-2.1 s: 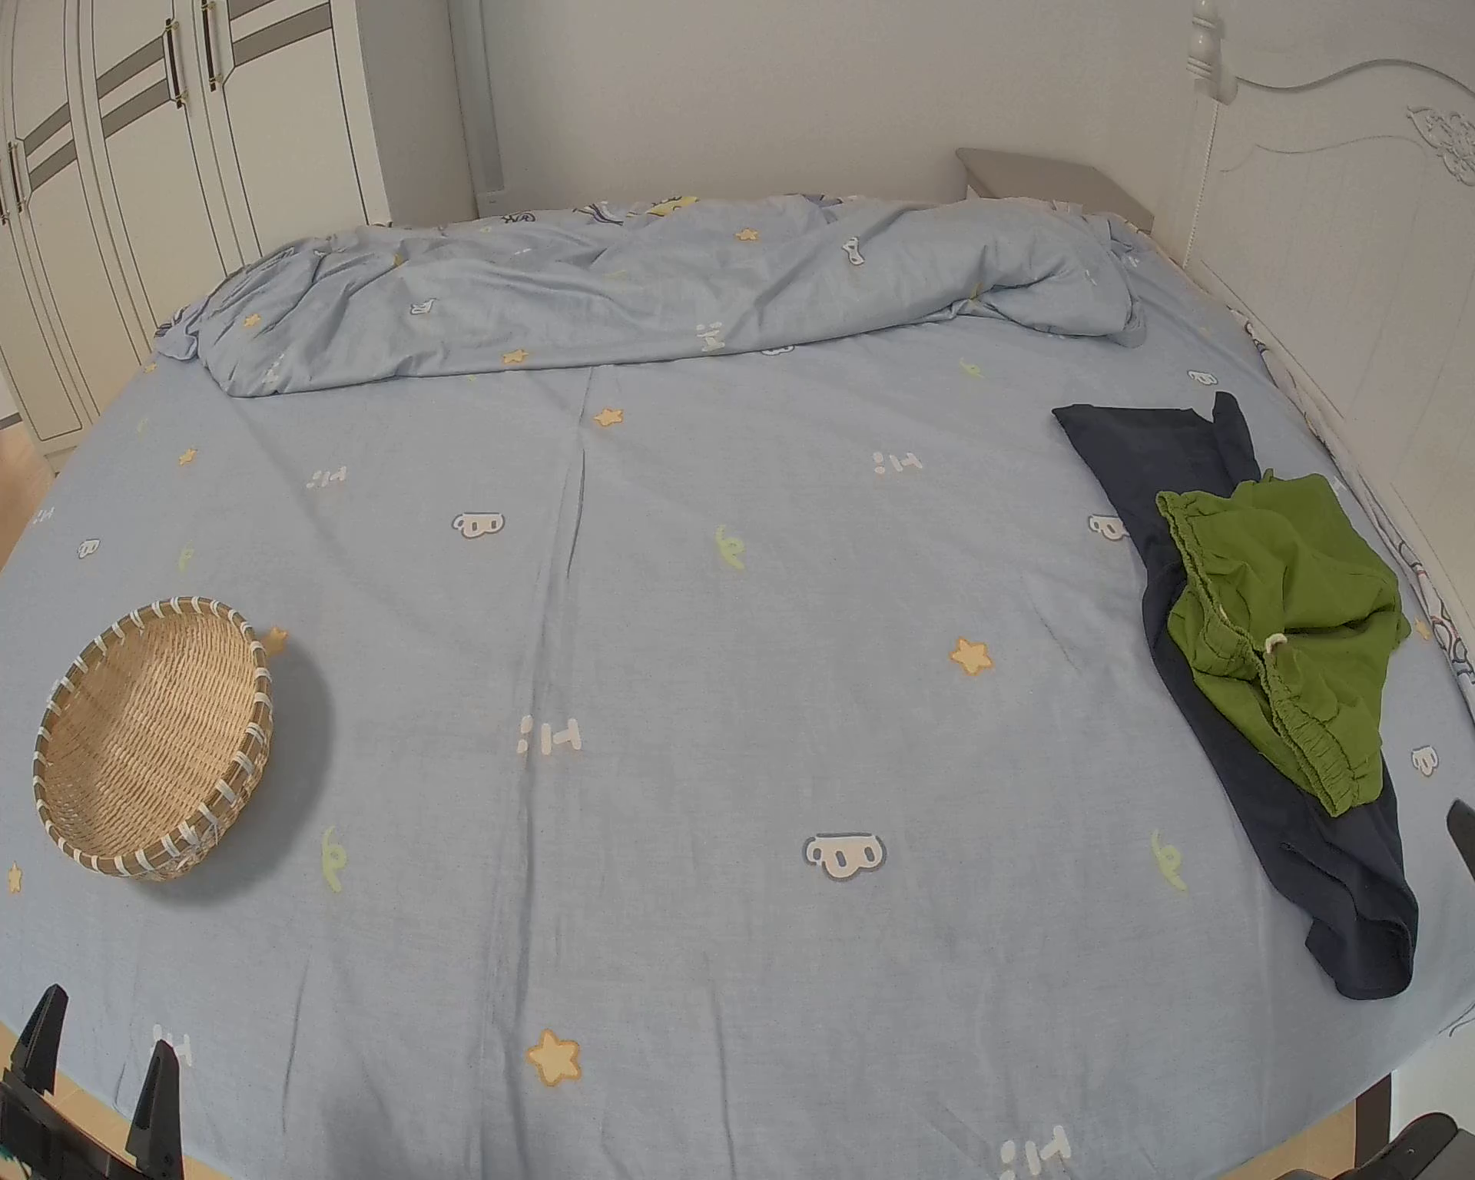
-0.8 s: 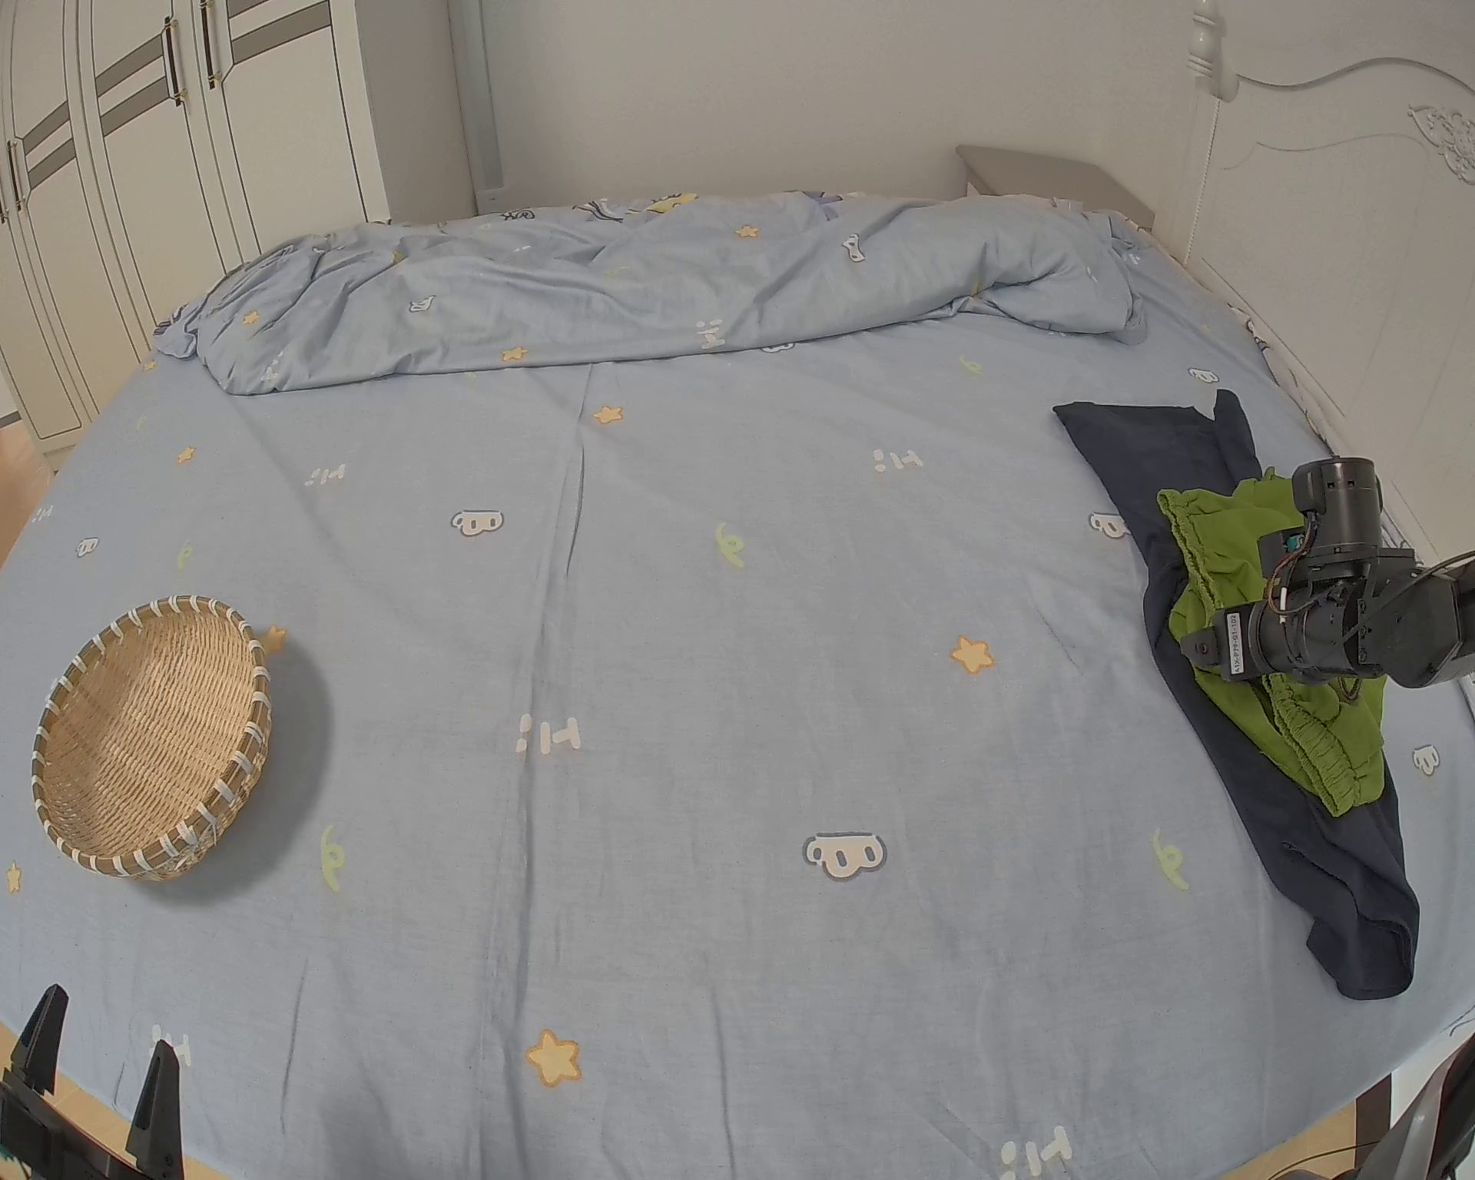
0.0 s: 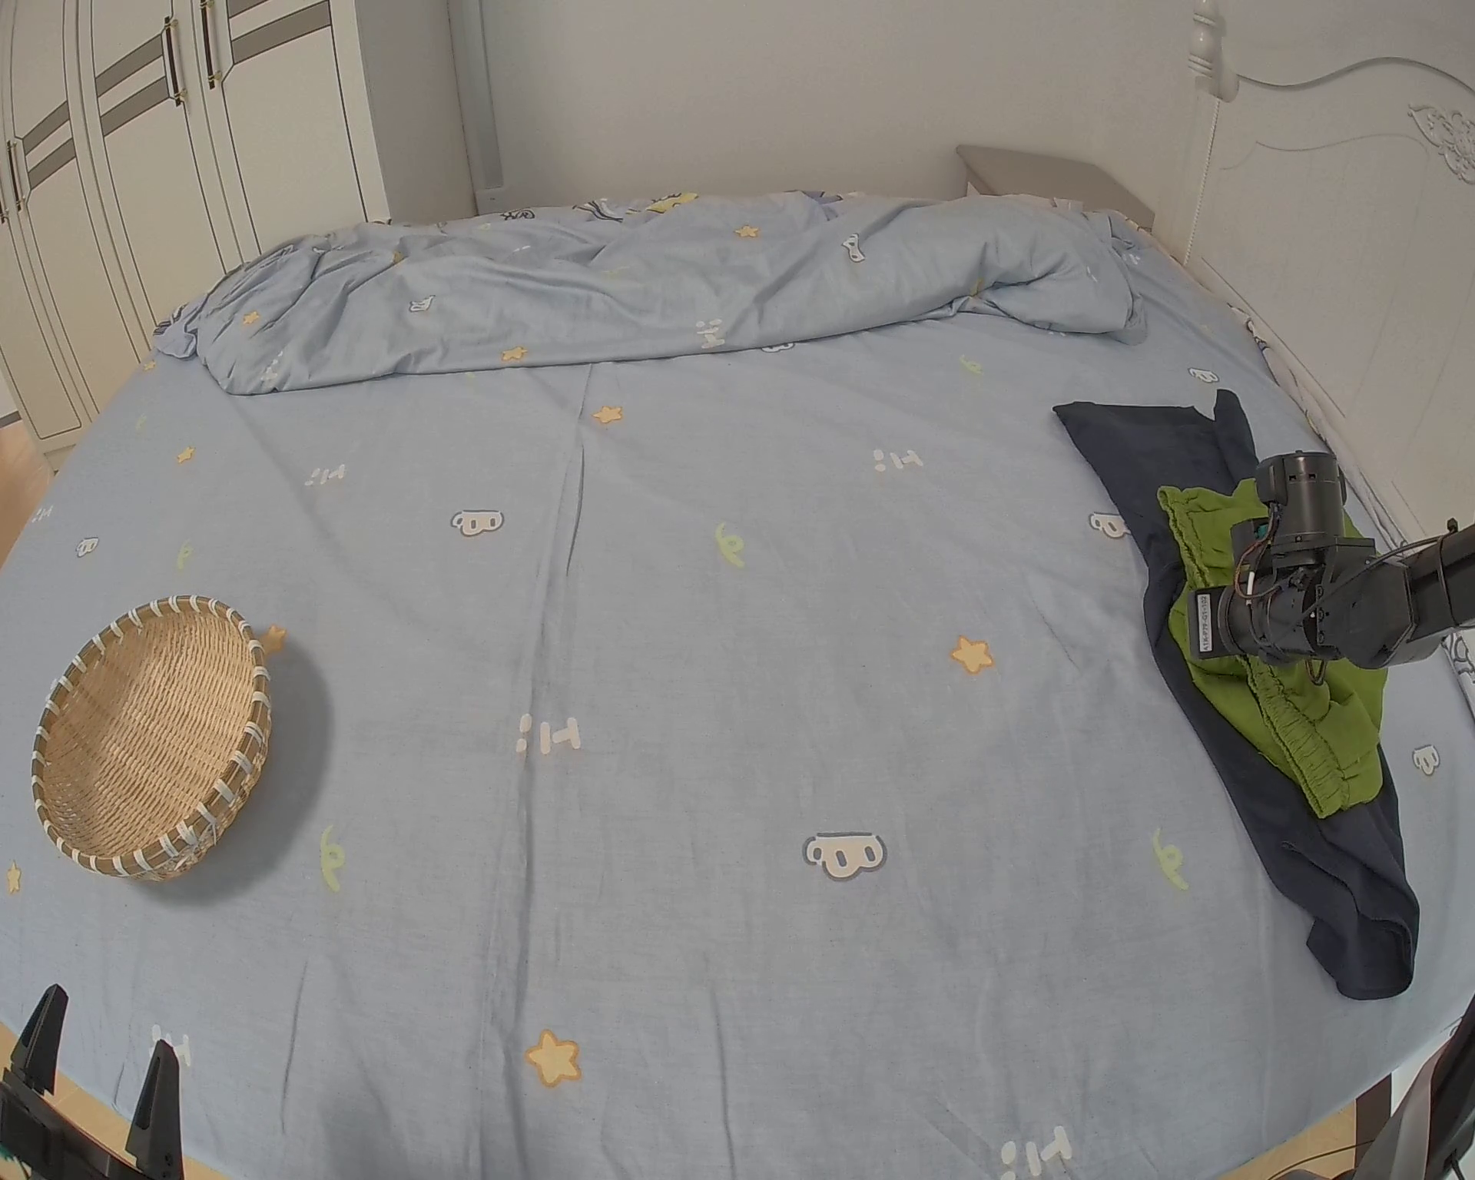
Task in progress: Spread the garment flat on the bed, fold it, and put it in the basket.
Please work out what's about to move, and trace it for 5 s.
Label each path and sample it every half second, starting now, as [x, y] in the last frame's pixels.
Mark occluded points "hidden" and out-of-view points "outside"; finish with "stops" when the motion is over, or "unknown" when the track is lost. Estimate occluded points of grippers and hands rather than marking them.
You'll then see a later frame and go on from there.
green drawstring shorts: [1288, 629] [1275, 655] [1129, 714] [894, 818] [807, 844] stops
robot's left gripper: [99, 1042] [99, 1042] [99, 1042] [99, 1042] [99, 1042] [99, 1042] [99, 1042] [10, 974] [254, 937] [461, 1039] [510, 1046]
robot's right gripper: [1218, 616] [1176, 593] [1042, 543] [748, 650] [601, 725] [623, 769] [919, 640] [1058, 627] [1102, 642] [1120, 669] [1127, 674]

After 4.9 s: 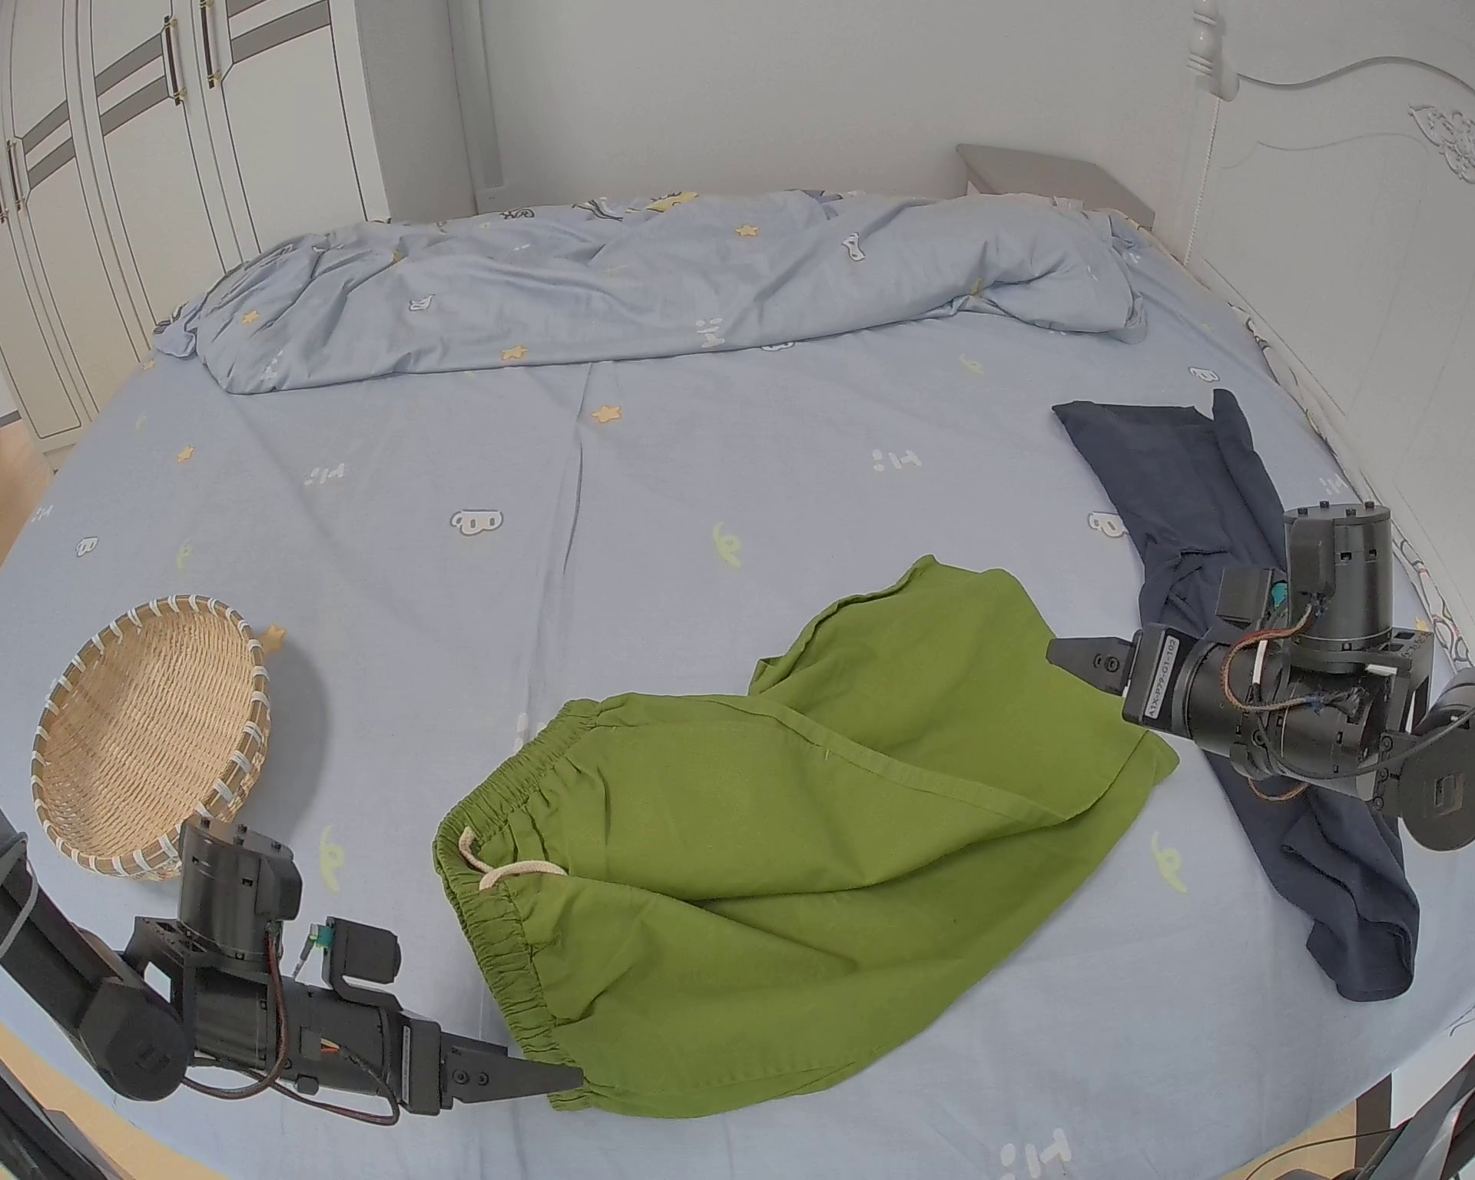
green drawstring shorts: [807, 848] [807, 848] [803, 846] [797, 842] [790, 839] [739, 854] [721, 855] [719, 855] [719, 855] [719, 855] [723, 868]
robot's left gripper: [502, 1057] [540, 1013] [574, 1044] [558, 1063] [494, 1029] [362, 995] [336, 957] stops
robot's right gripper: [1127, 673] [1128, 675] [1131, 675] [1133, 673] [1124, 723] [1190, 689] [1160, 792] [1123, 850] [1100, 876] [1089, 896] [1096, 900]

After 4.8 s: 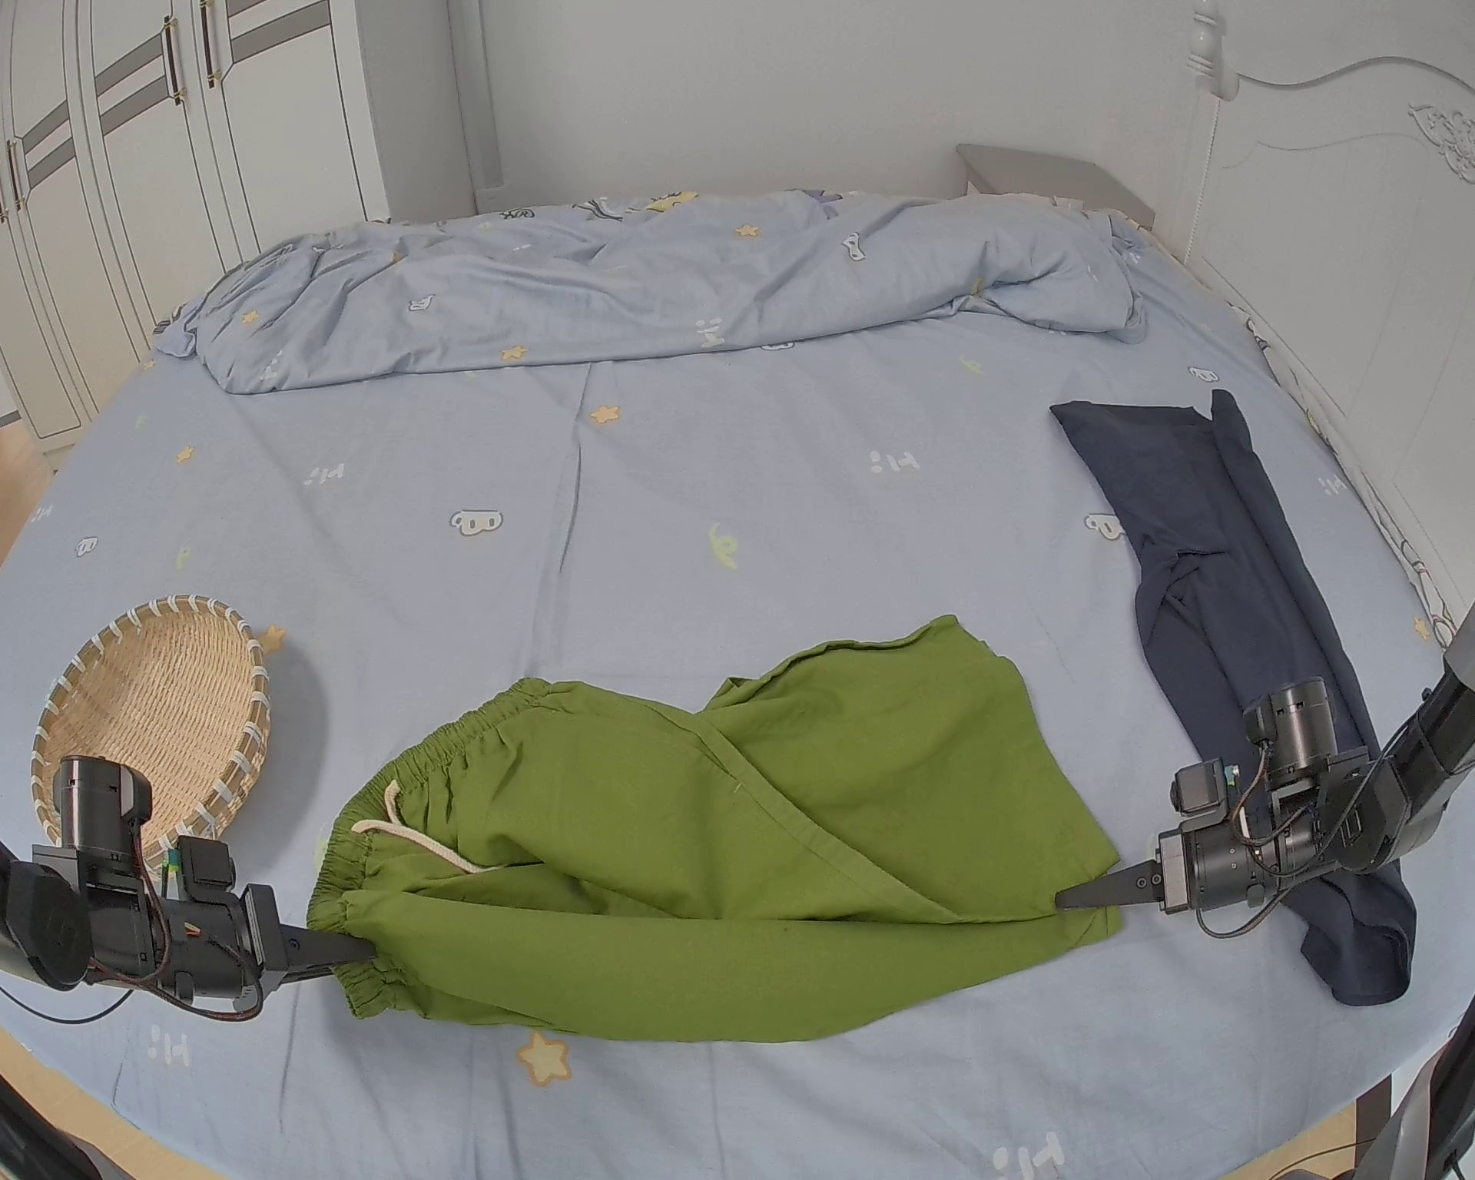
green drawstring shorts: [719, 855] [728, 888] [737, 921] [747, 954] [756, 975] stops
robot's left gripper: [339, 948] [334, 956] [316, 1029] [306, 1037] [328, 1058] [338, 1065] [288, 985] [292, 772] [464, 698] [541, 749] [555, 778]
robot's right gripper: [1091, 895] [1113, 929] [1129, 1002] [1156, 1029] [1164, 1062] [1141, 1073] [1185, 1002] [1241, 847] [1206, 760] [1190, 775] [1191, 774]

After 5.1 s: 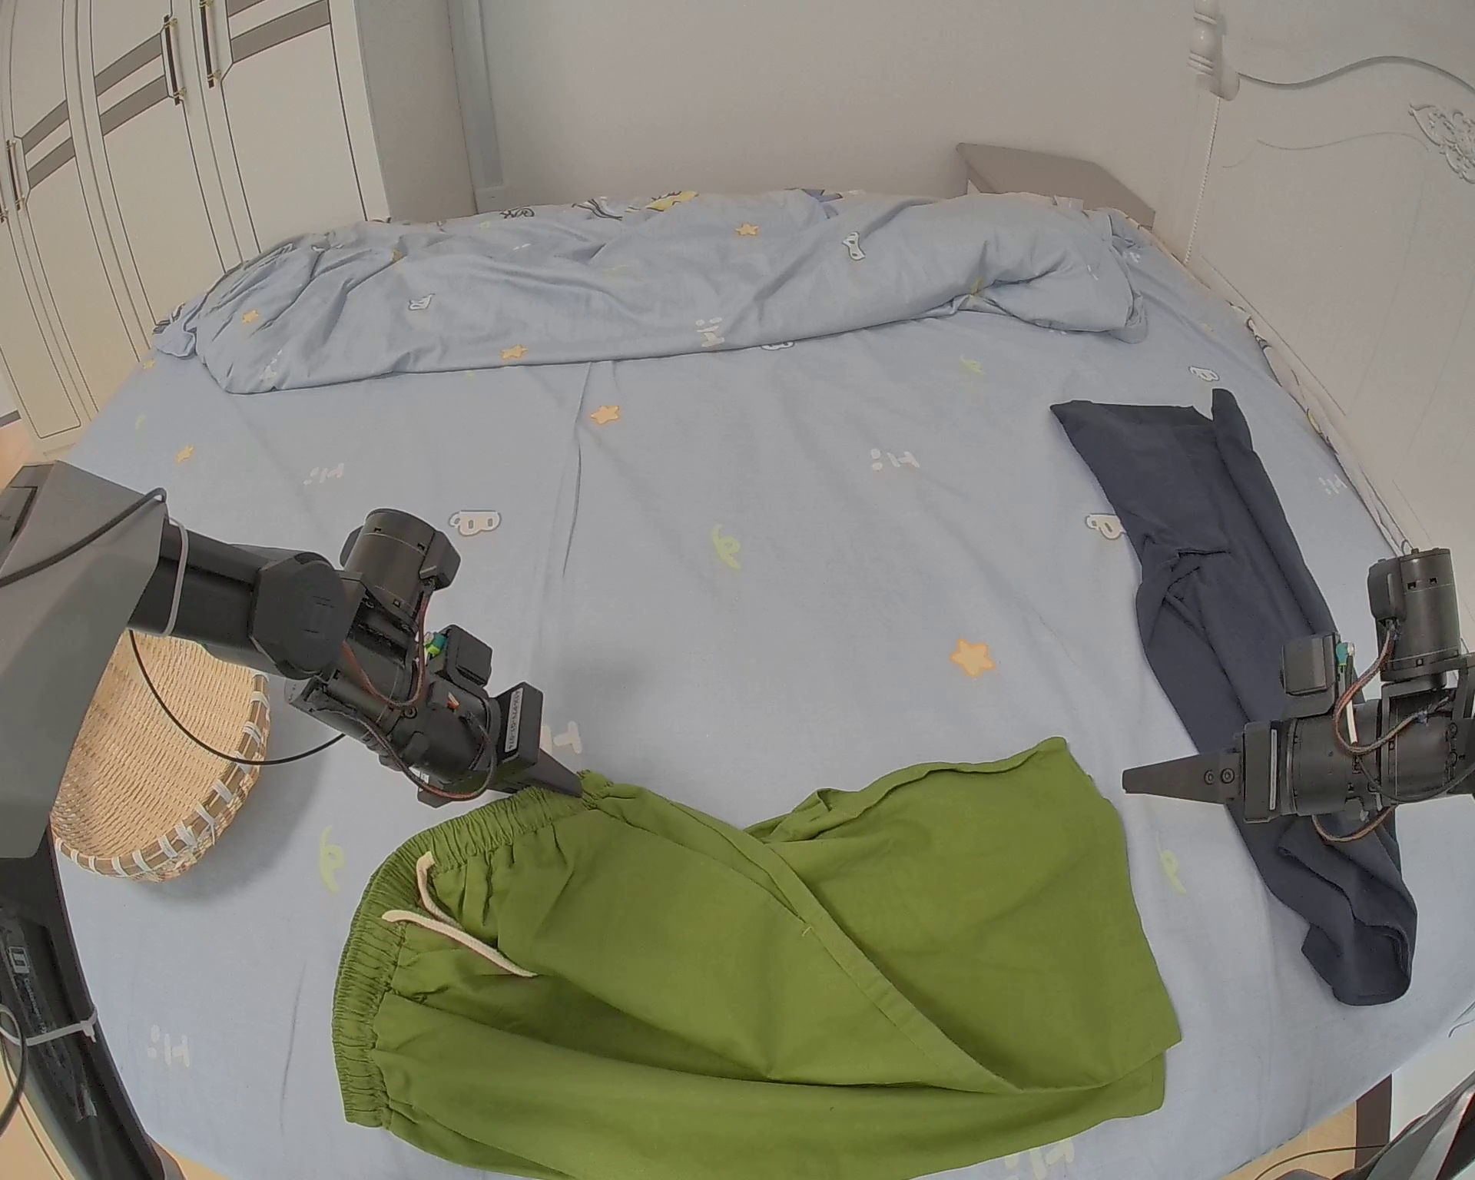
green drawstring shorts: [758, 980] [748, 971] [735, 966] [732, 966] [731, 966] [731, 966] [731, 963] [733, 938] [738, 882] [736, 850] [730, 828]
robot's left gripper: [552, 776] [479, 732] [392, 717] [389, 718] [388, 727] [386, 727] [386, 729] [370, 695] [344, 658] [330, 623] [329, 596]
robot's right gripper: [1190, 775] [1191, 761] [1171, 752] [1159, 839] [1149, 899] [1151, 939] [1145, 936] [1168, 811] [1261, 598] [1175, 519] [1111, 470]

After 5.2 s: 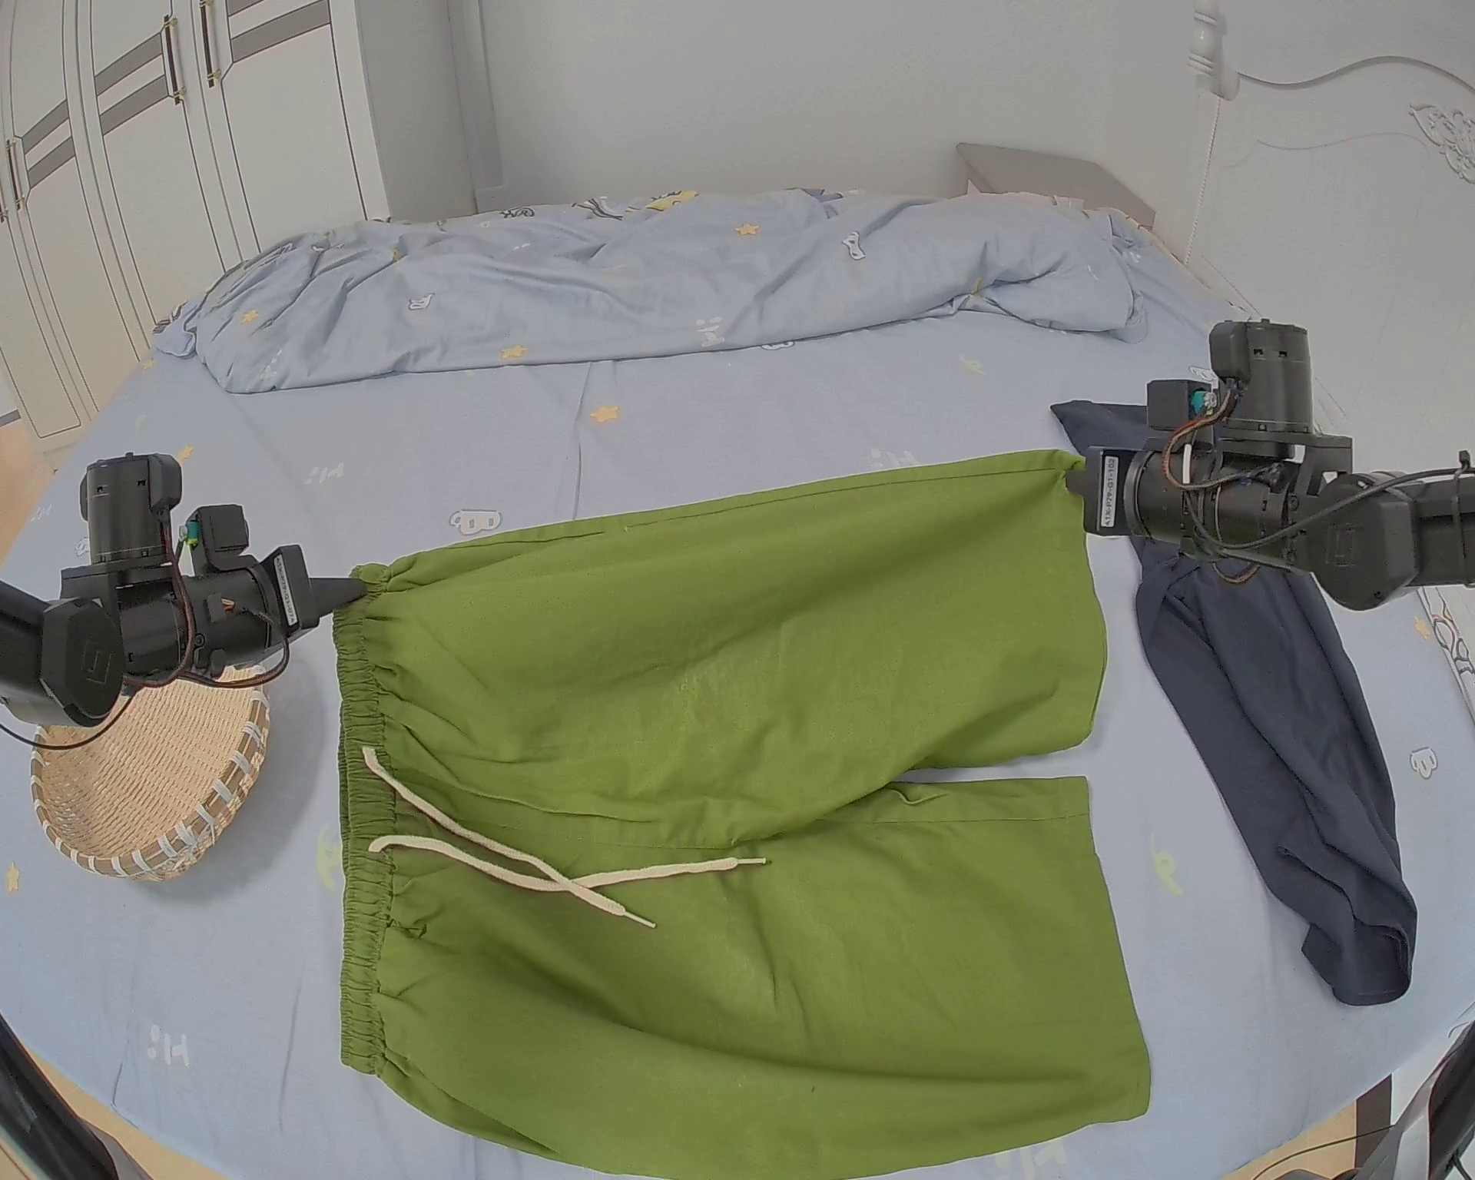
robot's left gripper: [332, 591] [332, 589] [332, 598] [347, 598] [368, 602] [347, 676] [313, 894] [341, 940] [370, 972] [371, 978] [354, 976]
robot's right gripper: [1098, 483] [1050, 486] [1013, 506] [1005, 515] [994, 527] [1068, 563] [1141, 710] [1147, 721] stops

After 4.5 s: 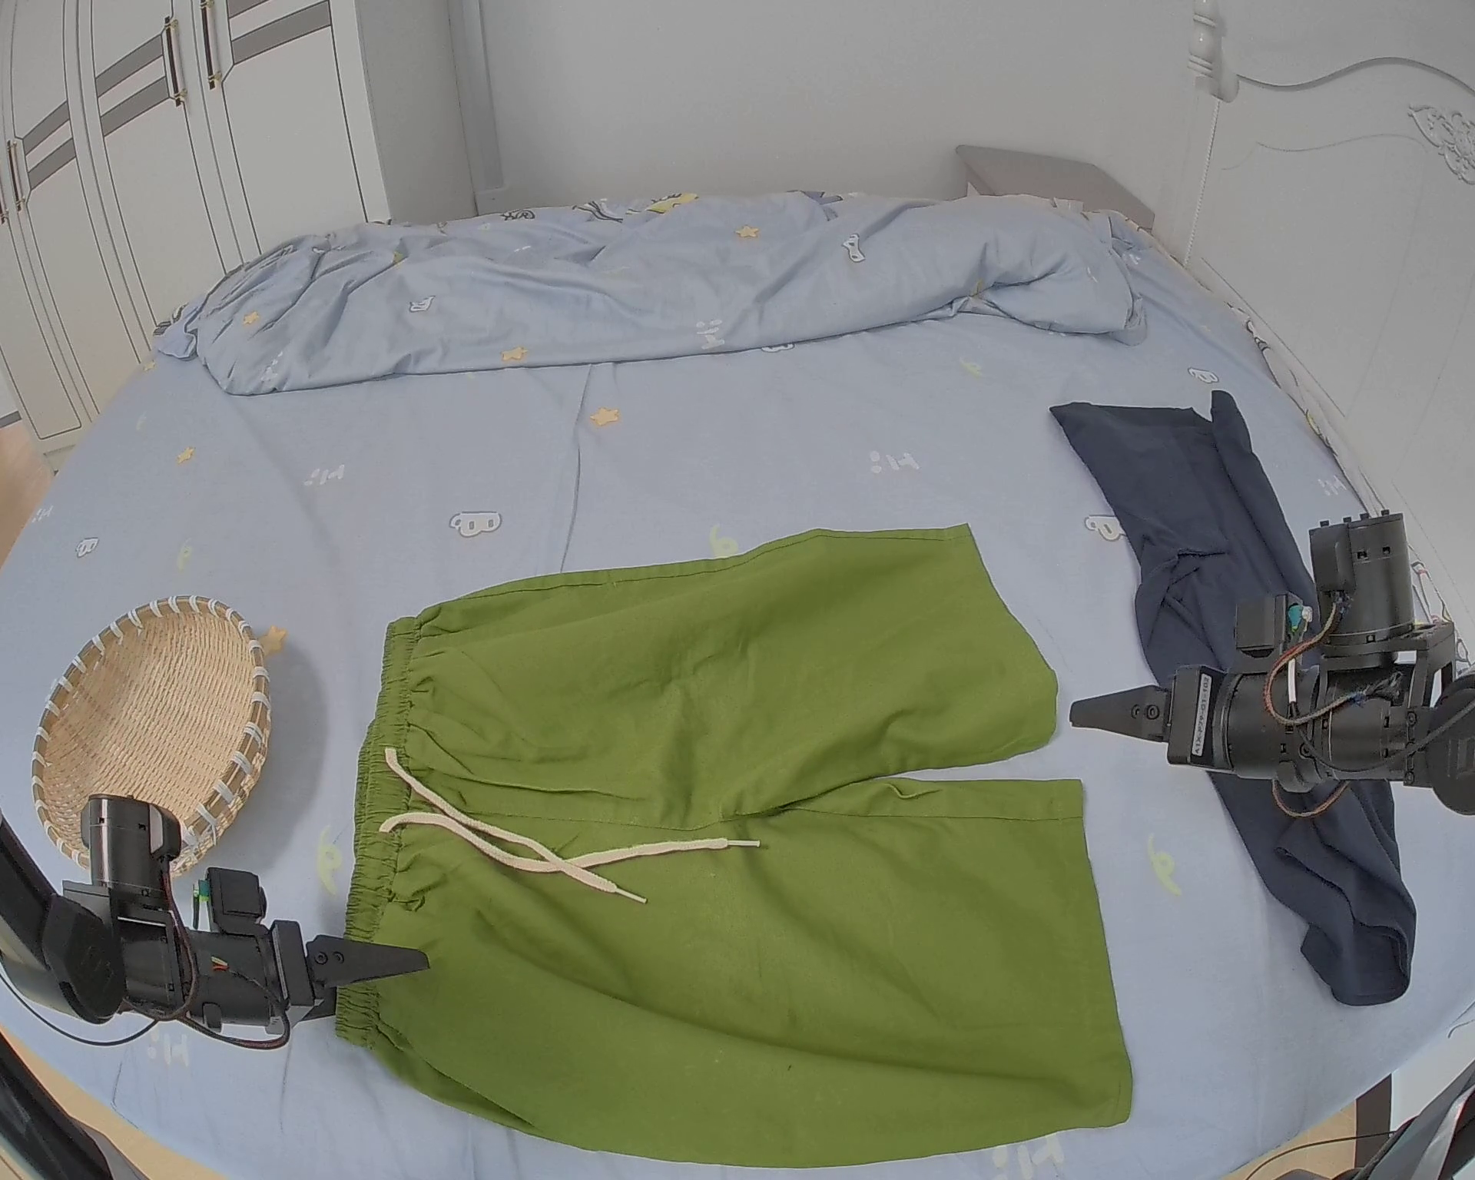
green drawstring shorts: [721, 843] [721, 843] [721, 843] [720, 843] [717, 843] [717, 843] [717, 843] [717, 843] [717, 846] [717, 848] [721, 776]
robot's left gripper: [371, 978] [354, 976] [351, 982] [331, 971] [317, 973] [318, 974] [320, 976] [319, 976] [318, 983] [309, 980] [272, 868]
robot's right gripper: [1148, 724] [1149, 724] [1150, 728] [1150, 753] [1156, 954] [1131, 1065] [1090, 1106] [1092, 1120] [1120, 1150] [1118, 1111] [1113, 851]

